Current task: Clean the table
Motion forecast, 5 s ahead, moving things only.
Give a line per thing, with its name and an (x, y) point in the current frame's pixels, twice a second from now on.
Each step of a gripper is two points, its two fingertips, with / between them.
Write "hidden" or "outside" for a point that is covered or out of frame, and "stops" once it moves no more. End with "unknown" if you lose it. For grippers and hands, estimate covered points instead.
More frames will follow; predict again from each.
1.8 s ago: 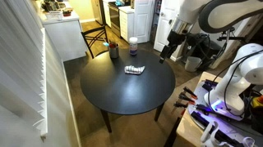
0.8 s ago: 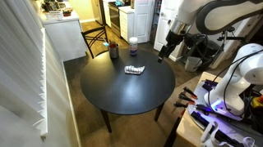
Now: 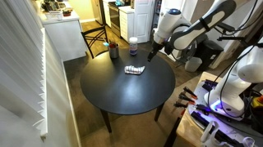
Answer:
white striped towel: (134, 70) (134, 70) (134, 70) (134, 70) (134, 70) (134, 70) (134, 70) (134, 70) (133, 70) (128, 71) (120, 80)
gripper: (154, 55)/(149, 61) (144, 53)/(140, 60) (141, 53)/(137, 60) (142, 53)/(138, 60) (142, 55)/(137, 61) (139, 62)/(135, 67) (139, 66)/(135, 71) (139, 69)/(135, 73) (137, 71)/(135, 73) (131, 71)/(131, 71) (123, 82)/(123, 83)

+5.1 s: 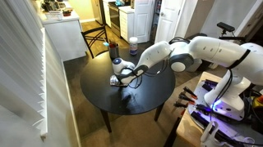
white striped towel: (119, 81) (114, 88) (111, 90) (120, 78) (130, 70) (138, 66) (147, 63) (144, 64) (133, 69) (122, 78) (114, 85)
gripper: (122, 83)/(122, 84) (118, 90)/(118, 91) (117, 90)/(117, 91) (124, 77)/(124, 77) (133, 70)/(133, 71) (141, 66)/(140, 66) (150, 63)/(149, 63) (148, 64)/(148, 65) (134, 70)/(134, 70) (125, 79)/(124, 80) (118, 86)/(118, 87)

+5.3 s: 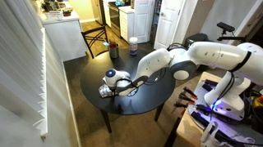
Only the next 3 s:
white striped towel: (109, 91) (112, 85) (123, 77) (134, 70) stops
gripper: (114, 92)/(114, 93) (118, 87)/(118, 88) (132, 74)/(132, 74) (138, 71)/(138, 71) (139, 70)/(138, 72) (140, 68)/(137, 72) (140, 66)/(136, 72)

